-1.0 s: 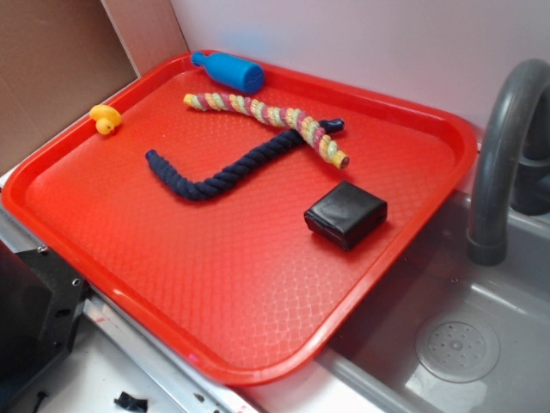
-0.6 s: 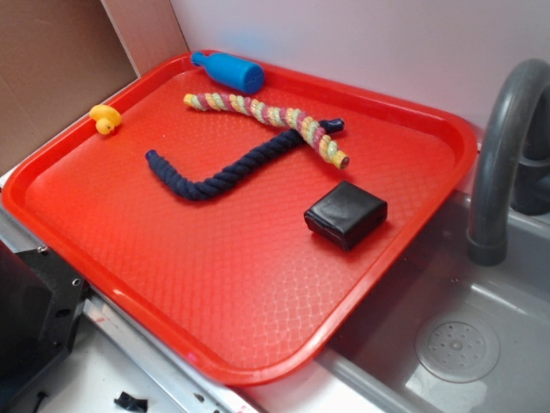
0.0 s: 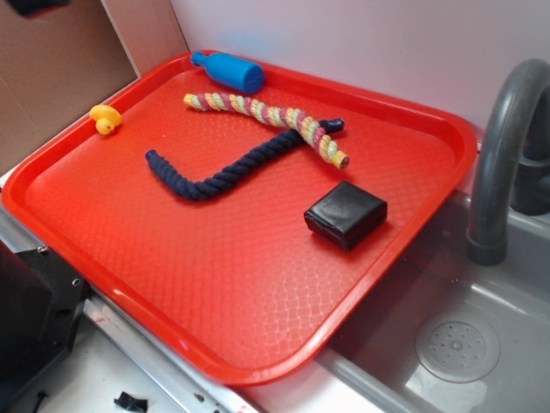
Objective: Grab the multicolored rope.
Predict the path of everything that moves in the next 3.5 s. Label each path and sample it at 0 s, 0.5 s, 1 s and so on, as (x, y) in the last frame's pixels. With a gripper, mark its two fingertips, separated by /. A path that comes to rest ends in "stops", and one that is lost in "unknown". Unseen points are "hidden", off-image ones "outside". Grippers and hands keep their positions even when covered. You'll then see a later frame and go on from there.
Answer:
multicolored rope: (272, 115) (272, 115) (272, 115) (273, 116) (274, 117) (256, 117) (227, 118) (203, 119)
robot's right gripper: outside/(55, 4) (99, 79)/(166, 41) (186, 110)/(232, 70) (236, 122)/(278, 86) (247, 140)/(289, 108) (257, 135)/(282, 116) (246, 127)/(268, 116) (186, 68)/(216, 63)

